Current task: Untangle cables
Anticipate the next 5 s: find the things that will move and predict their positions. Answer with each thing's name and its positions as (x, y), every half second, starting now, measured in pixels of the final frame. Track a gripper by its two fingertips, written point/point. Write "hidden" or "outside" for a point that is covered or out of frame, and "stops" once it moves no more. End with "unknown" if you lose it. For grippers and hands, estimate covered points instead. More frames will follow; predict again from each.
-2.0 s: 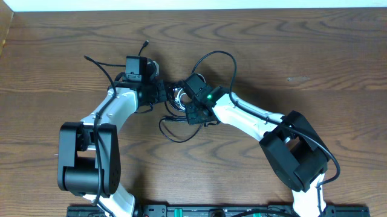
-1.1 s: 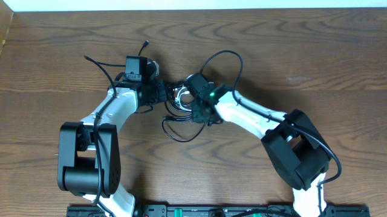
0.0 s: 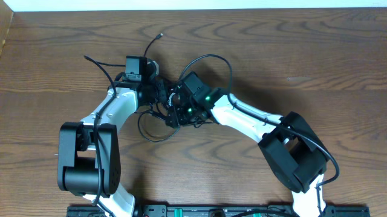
black cable: (163, 104) (161, 104) (183, 104) (184, 100) (183, 100) (184, 101) (179, 100) (176, 98) stops
white cable: (176, 96) (174, 97) (187, 98) (187, 93) (186, 92) (187, 92) (186, 91) (183, 90) stops
robot's left gripper: (161, 94)/(170, 92) (161, 94)/(169, 92) (161, 94)/(169, 92) (168, 94)/(174, 93) (162, 96)/(173, 95) (170, 96)/(171, 95) (173, 86)/(174, 86) stops
robot's right gripper: (166, 123)/(179, 121) (172, 123)/(177, 122) (210, 111)/(210, 111) (205, 97)/(205, 97) (205, 96)/(205, 96) (206, 97)/(206, 97) (199, 100)/(199, 100) (181, 94)/(181, 94) (190, 94)/(204, 93) (193, 109)/(207, 107) (194, 118)/(194, 118)

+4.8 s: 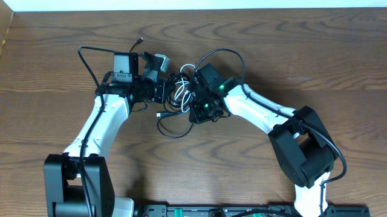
black cable: (177, 99) (173, 98) (172, 97) (173, 97) (175, 97) (171, 99) (171, 99) (173, 99) (182, 98) (187, 93) (181, 89)
white cable: (184, 89) (183, 90) (182, 90) (182, 89) (181, 89) (174, 92) (174, 92) (175, 92) (180, 89) (182, 82) (169, 78)
robot's left gripper: (173, 86)/(174, 86) (173, 86)/(174, 86) (173, 86)/(174, 86) (173, 86)/(174, 86) (171, 84)/(172, 84) (168, 84)/(169, 84) (167, 85)/(167, 84) (168, 86)/(169, 85) (169, 84)/(169, 83) (155, 88)/(159, 69) (148, 95)/(153, 79)
robot's right gripper: (191, 119)/(194, 118) (189, 104)/(189, 104) (189, 101)/(189, 101) (188, 104)/(202, 99) (180, 92)/(194, 83) (164, 104)/(182, 90) (164, 100)/(180, 87) (163, 100)/(178, 87) (170, 93)/(170, 93) (186, 78)/(186, 78) (172, 72)/(172, 72)

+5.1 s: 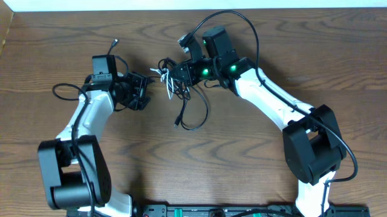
black cable: (180, 90) (175, 95) (174, 96) (182, 97) (190, 97) (201, 94) (225, 81) (244, 88) (250, 84) (241, 88) (221, 98)
white cable: (167, 80) (161, 88) (160, 90) (174, 89) (188, 89) (206, 83) (239, 66) (271, 81) (308, 87) (298, 87) (267, 91)
robot's left gripper: (149, 97)/(153, 81) (151, 93)/(154, 79) (152, 91)/(154, 82) (149, 90)/(149, 89) (146, 90)/(147, 89) (125, 95)/(125, 94) (120, 101)/(120, 100) (116, 104)/(116, 103) (107, 108)/(107, 107) stops
robot's right gripper: (171, 74)/(171, 74) (162, 82)/(162, 82) (160, 84)/(160, 84) (170, 88)/(170, 88) (200, 90)/(200, 90) (222, 75)/(222, 75) (254, 58)/(254, 58) (295, 61)/(295, 61) (326, 64)/(326, 64) (302, 61)/(302, 61) (257, 75)/(257, 75)

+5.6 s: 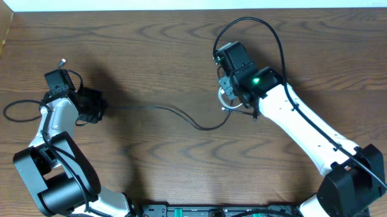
black cable: (197, 110) (193, 107) (198, 110) (200, 108) (200, 105) (200, 105) (200, 105) (200, 105) (197, 103) (193, 101) (191, 101)
white cable: (231, 97) (232, 95) (224, 104) (225, 104) (227, 101) (228, 101) (228, 100) (231, 97) (227, 93) (216, 83) (213, 70)
robot's left gripper: (106, 104)/(106, 103) (125, 94)/(129, 88) (125, 96)/(133, 87) (143, 92)/(155, 83) (170, 88)/(177, 85) (176, 87)/(182, 86) stops
robot's right gripper: (236, 75)/(236, 75) (245, 72)/(245, 72) (197, 95)/(217, 81) (206, 83)/(231, 76) (235, 86)/(235, 86) (223, 94)/(229, 94) (207, 96)/(216, 96) (208, 93)/(216, 94) (207, 92)/(207, 92) (204, 60)/(204, 60) (201, 44)/(201, 44)

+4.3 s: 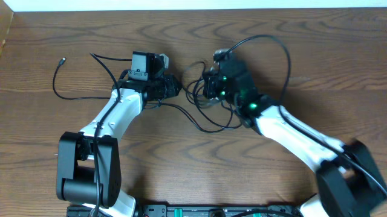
black cable: (193, 101) (192, 101) (190, 101) (190, 101) (190, 104) (186, 112) (185, 113) (184, 114) (182, 116) stops
white cable: (216, 89) (214, 75) (212, 61) (209, 58) (199, 64) (192, 69) (186, 72) (181, 76) (176, 82) (171, 88) (170, 86)
robot's left gripper: (174, 87)/(181, 85) (174, 87)/(181, 85) (174, 87)/(181, 85) (168, 88)/(186, 84) (180, 85)/(194, 87) (182, 84)/(195, 88) (187, 85)/(194, 87) (190, 85)/(195, 87) (189, 84)/(199, 88) (200, 88)/(201, 88) (172, 86)/(173, 86)
robot's right gripper: (203, 73)/(203, 73) (202, 47)/(202, 47) (203, 39)/(203, 39) (200, 37)/(200, 37) (189, 43)/(189, 43) (177, 54)/(177, 54) (168, 63)/(168, 63) (164, 67)/(164, 67) (156, 77)/(156, 77) (149, 86)/(149, 86) (149, 85)/(149, 85)

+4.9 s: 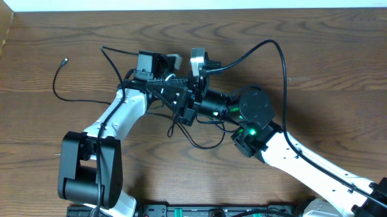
black cable: (180, 118) (179, 119) (179, 119) (181, 117) (183, 116) (183, 116) (185, 117) (190, 117) stops
white cable: (171, 87) (166, 85) (166, 83) (179, 80) (186, 76) (183, 81) (183, 96) (201, 94) (216, 95) stops
robot's left gripper: (184, 86)/(184, 86) (147, 89)/(160, 85) (139, 92)/(156, 84) (140, 92)/(162, 81) (161, 84)/(179, 80) (162, 83)/(181, 80) (155, 84)/(176, 81) stops
robot's right gripper: (149, 86)/(149, 86) (149, 85)/(149, 85) (151, 84)/(151, 84) (191, 69)/(191, 69) (197, 70)/(197, 70) (181, 72)/(181, 72) (179, 58)/(180, 57) (191, 46)/(191, 46) (274, 33)/(274, 33) (287, 44)/(287, 44) (243, 62)/(244, 62)

